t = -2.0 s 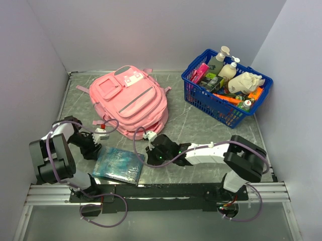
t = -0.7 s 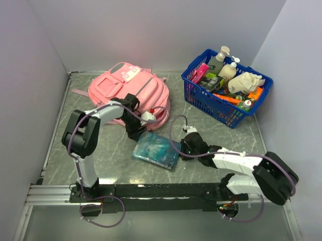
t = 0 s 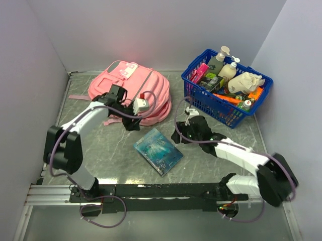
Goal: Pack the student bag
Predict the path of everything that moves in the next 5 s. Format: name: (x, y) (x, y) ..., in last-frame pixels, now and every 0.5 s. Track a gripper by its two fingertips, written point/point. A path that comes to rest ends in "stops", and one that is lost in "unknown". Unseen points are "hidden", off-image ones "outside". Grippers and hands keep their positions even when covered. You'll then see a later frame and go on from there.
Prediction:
blue book: (158, 152) (161, 152) (164, 151) (161, 151) (150, 152) (146, 157) (145, 163) stops
robot's left gripper: (139, 121)/(141, 130) (137, 142)/(138, 151) (140, 143)/(142, 152) (140, 139)/(143, 147) (146, 134)/(149, 141) (148, 132)/(151, 138) (135, 132)/(136, 142) (133, 153)/(129, 164) (139, 152)/(133, 164) (141, 160)/(135, 172) (141, 165)/(134, 176)
robot's right gripper: (171, 137)/(181, 136) (165, 140)/(173, 140) (166, 142)/(172, 143) (167, 140)/(171, 141) (154, 142)/(156, 139) (155, 147)/(159, 143) (157, 152)/(163, 150) (156, 144)/(160, 144) (155, 143)/(160, 143) (153, 146)/(158, 145) (151, 145)/(156, 144)

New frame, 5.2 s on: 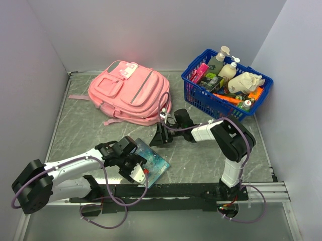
blue book: (144, 164) (147, 161) (150, 159) (152, 158) (153, 158) (153, 157) (153, 155) (151, 155) stops
robot's left gripper: (142, 164)/(134, 175) (143, 163)/(136, 174) (147, 163)/(141, 173) (150, 163)/(145, 173) (152, 162)/(147, 173) (153, 161)/(149, 170) (152, 160)/(148, 168) (152, 160)/(148, 168) (152, 160)/(148, 167) (152, 159)/(147, 165) (151, 159)/(146, 164)

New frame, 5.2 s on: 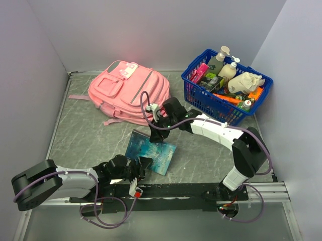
blue book: (150, 152) (144, 144) (133, 129) (130, 132) (128, 136) (128, 136) (128, 137) (131, 137) (136, 133) (143, 126) (146, 126)
robot's left gripper: (152, 159)/(146, 164) (151, 159)/(146, 163) (144, 138)/(138, 144) (137, 139)/(131, 146) (107, 109)/(112, 121) (104, 127)/(112, 133) (109, 124)/(117, 128) (115, 124)/(116, 125) (123, 119)/(124, 120) (149, 108)/(149, 109) (160, 122)/(160, 123)
robot's right gripper: (149, 144)/(152, 139) (149, 144)/(151, 139) (154, 191)/(155, 188) (154, 156)/(161, 148) (149, 134)/(158, 131) (144, 134)/(153, 133) (141, 134)/(151, 133) (142, 131)/(152, 130) (149, 131)/(157, 131) (152, 128)/(158, 131) (153, 129)/(156, 134)

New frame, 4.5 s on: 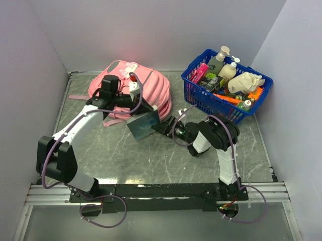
blue book: (144, 125) (146, 126) (146, 126) (146, 127) (143, 135) (139, 148) (139, 148) (139, 147) (137, 149) stops
robot's left gripper: (153, 110)/(153, 111) (160, 122)/(160, 123) (160, 122)/(160, 123) (159, 123)/(159, 124) (155, 124)/(155, 125) (139, 126)/(139, 127) (128, 143)/(128, 144) (134, 144)/(134, 145) (130, 139)/(130, 140) (117, 138)/(120, 139) (123, 140)/(125, 140)
robot's right gripper: (152, 128)/(157, 131) (153, 129)/(157, 135) (158, 131)/(161, 140) (166, 110)/(165, 121) (150, 124)/(152, 137) (155, 137)/(164, 147) (148, 137)/(158, 144) (143, 132)/(154, 137) (142, 138)/(151, 141) stops

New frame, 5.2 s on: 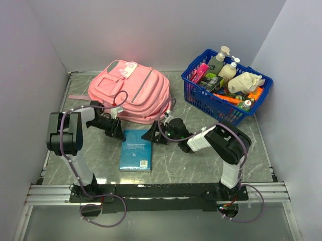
blue book: (136, 150) (147, 152) (148, 152) (146, 153) (149, 154) (154, 152) (166, 146) (175, 141) (181, 140) (186, 137) (187, 134)
robot's left gripper: (124, 139)/(126, 139) (134, 134)/(134, 134) (135, 134)/(135, 134) (127, 144)/(127, 145) (132, 149)/(132, 150) (135, 148)/(136, 149) (143, 99)/(147, 107) (148, 92)/(158, 104) (145, 82)/(157, 92) (144, 85)/(156, 96) (148, 91)/(148, 91)
robot's right gripper: (142, 137)/(152, 139) (149, 139)/(158, 140) (153, 139)/(159, 140) (153, 139)/(158, 140) (150, 139)/(155, 140) (152, 141)/(153, 142) (166, 137)/(168, 138) (178, 129)/(181, 129) (183, 127)/(187, 127) (187, 124)/(191, 124) (189, 121)/(193, 121)

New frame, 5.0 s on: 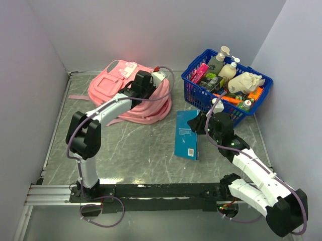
blue book: (187, 135) (184, 133) (176, 144) (170, 145) (166, 142) (159, 134) (150, 130) (143, 130) stops
pink backpack: (130, 92) (137, 110) (134, 121) (132, 125) stops
robot's left gripper: (148, 91)/(148, 91) (140, 95)/(140, 95) (135, 118)/(135, 118) (135, 118)/(135, 118) (136, 118)/(136, 118) (136, 116)/(136, 116) (137, 118)/(137, 118) stops
robot's right gripper: (189, 121)/(193, 121) (186, 120)/(190, 121) (180, 131)/(182, 133) (169, 130)/(170, 133) (167, 128)/(168, 130) (163, 119)/(164, 122) (157, 112)/(159, 115) (151, 116)/(158, 123) (157, 120)/(159, 122) (150, 122)/(161, 128) (164, 130)/(164, 130)

